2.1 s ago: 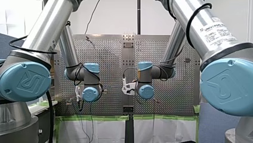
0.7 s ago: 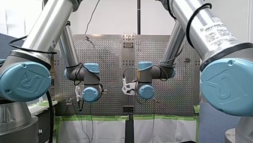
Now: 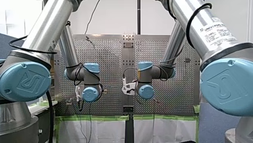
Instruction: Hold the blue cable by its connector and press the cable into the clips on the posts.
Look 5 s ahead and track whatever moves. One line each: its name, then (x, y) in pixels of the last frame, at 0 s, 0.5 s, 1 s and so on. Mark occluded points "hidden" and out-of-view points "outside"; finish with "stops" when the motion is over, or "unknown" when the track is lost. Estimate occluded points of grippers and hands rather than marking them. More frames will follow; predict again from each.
blue cable: (99, 106) (99, 106) (99, 106) (98, 107) (97, 108) (97, 108) (97, 110) (97, 108) (98, 103) (99, 96) (97, 90)
robot's left gripper: (99, 87) (99, 87) (99, 87) (99, 87) (99, 91) (99, 92) (99, 92) (100, 93) (100, 83) (99, 70) (96, 59)
robot's right gripper: (135, 85) (135, 85) (135, 85) (135, 85) (135, 85) (135, 87) (136, 102) (134, 99) (130, 83) (127, 66) (126, 49)

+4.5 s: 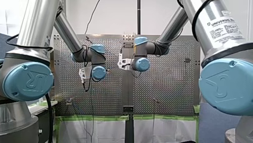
blue cable: (99, 96) (97, 90) (95, 85) (91, 83) (84, 82) (81, 82) (80, 82) (77, 82) (75, 81) (76, 80) (79, 79)
robot's left gripper: (99, 70) (96, 59) (92, 48) (83, 40) (82, 38) (78, 38) (79, 39) (79, 40) (78, 39) (79, 42) (77, 42)
robot's right gripper: (127, 66) (126, 49) (125, 50) (122, 45) (118, 40) (115, 40) (114, 40) (113, 41) (114, 41) (117, 39) (119, 45)

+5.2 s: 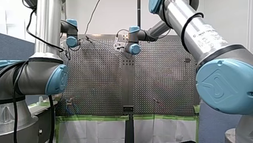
blue cable: (80, 79) (80, 79) (79, 79) (80, 81) (85, 83) (91, 85) (87, 84) (85, 83) (85, 84) stops
robot's left gripper: (77, 42) (78, 42) (75, 44) (77, 46) (80, 46) (82, 35) (86, 38) (86, 38) (86, 36) (88, 37) (95, 36)

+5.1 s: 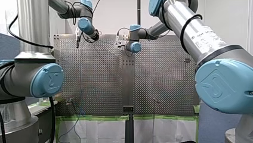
blue cable: (87, 84) (85, 83) (86, 83) (86, 84) (87, 83) (85, 80) (84, 77) (83, 74) (85, 71) (89, 69) (94, 69)
robot's left gripper: (97, 37) (97, 40) (94, 40) (94, 39) (94, 39) (96, 41) (98, 46) (102, 62) (103, 69) (106, 81) (112, 85)
robot's right gripper: (121, 45) (121, 46) (121, 46) (121, 46) (121, 47) (121, 47) (123, 52) (126, 54) (133, 64) (134, 76) (135, 86)

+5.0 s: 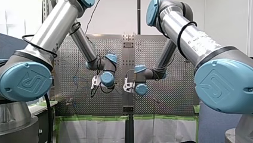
blue cable: (94, 69) (95, 71) (98, 74) (101, 77) (104, 78) (106, 77) (109, 78) (110, 78) (111, 78) stops
robot's left gripper: (112, 85) (114, 91) (117, 97) (121, 98) (127, 102) (131, 102) (137, 106) (144, 103) (148, 103) (150, 102) (151, 105)
robot's right gripper: (135, 86) (139, 94) (146, 100) (157, 117) (162, 114) (168, 101) (177, 101) (178, 101) (179, 99) (178, 99) (180, 98)

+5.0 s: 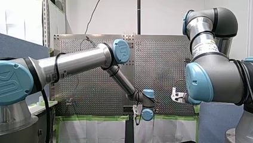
robot's left gripper: (151, 105) (151, 102) (150, 104) (149, 102) (147, 102) (146, 100) (143, 101) (143, 103) (145, 104) (149, 105) (155, 104)

